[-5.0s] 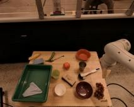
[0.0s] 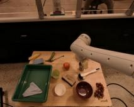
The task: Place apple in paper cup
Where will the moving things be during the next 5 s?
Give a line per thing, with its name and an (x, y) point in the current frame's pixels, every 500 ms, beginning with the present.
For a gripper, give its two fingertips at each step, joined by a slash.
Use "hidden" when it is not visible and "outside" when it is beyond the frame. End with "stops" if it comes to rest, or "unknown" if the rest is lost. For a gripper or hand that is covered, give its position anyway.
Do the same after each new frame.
robot's right gripper: (86, 69)/(77, 57) (84, 69)/(75, 58) (82, 68)/(72, 58) (80, 68)/(70, 58) (79, 68)/(69, 59) (78, 68)/(67, 59) (77, 68)/(66, 59) (76, 67)/(65, 60) (76, 67)/(65, 61) stops

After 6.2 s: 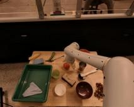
red apple: (67, 66) (66, 66) (66, 67) (65, 68) (65, 68) (64, 69) (64, 70) (63, 70) (63, 72) (61, 75) (60, 78)
robot's right gripper: (73, 69)/(64, 63) (70, 67)/(67, 66) (68, 64)/(68, 64) (67, 63)/(67, 62) (66, 63)/(65, 63) (66, 65)/(65, 65) (65, 67)/(64, 66) (63, 68)/(62, 68) (62, 70)/(61, 70) (61, 73)/(60, 73) (59, 77)/(58, 76)

